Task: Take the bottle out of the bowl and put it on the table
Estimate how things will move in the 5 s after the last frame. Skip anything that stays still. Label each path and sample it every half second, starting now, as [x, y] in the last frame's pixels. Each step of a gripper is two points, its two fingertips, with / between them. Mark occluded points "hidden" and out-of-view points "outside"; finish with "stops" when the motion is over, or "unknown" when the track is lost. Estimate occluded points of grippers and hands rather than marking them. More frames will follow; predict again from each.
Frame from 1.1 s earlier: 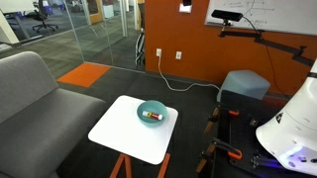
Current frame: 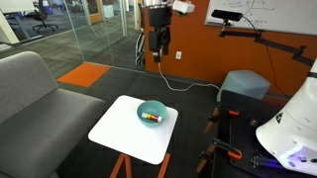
red, yellow and white bottle: [152, 117] [152, 117] [152, 116] [152, 116] [152, 116] [152, 115] [152, 111] [148, 113] [139, 129] [133, 141] [133, 142]
gripper: [165, 54]/[158, 61] [161, 86]/[155, 94] [154, 94]/[149, 103] [154, 95]/[148, 104] [154, 107]/[149, 117] [150, 112]/[147, 119] [147, 111]/[146, 115] [142, 105]/[140, 109] [136, 132]/[135, 138] [129, 138]/[127, 144] [129, 136]/[126, 144]

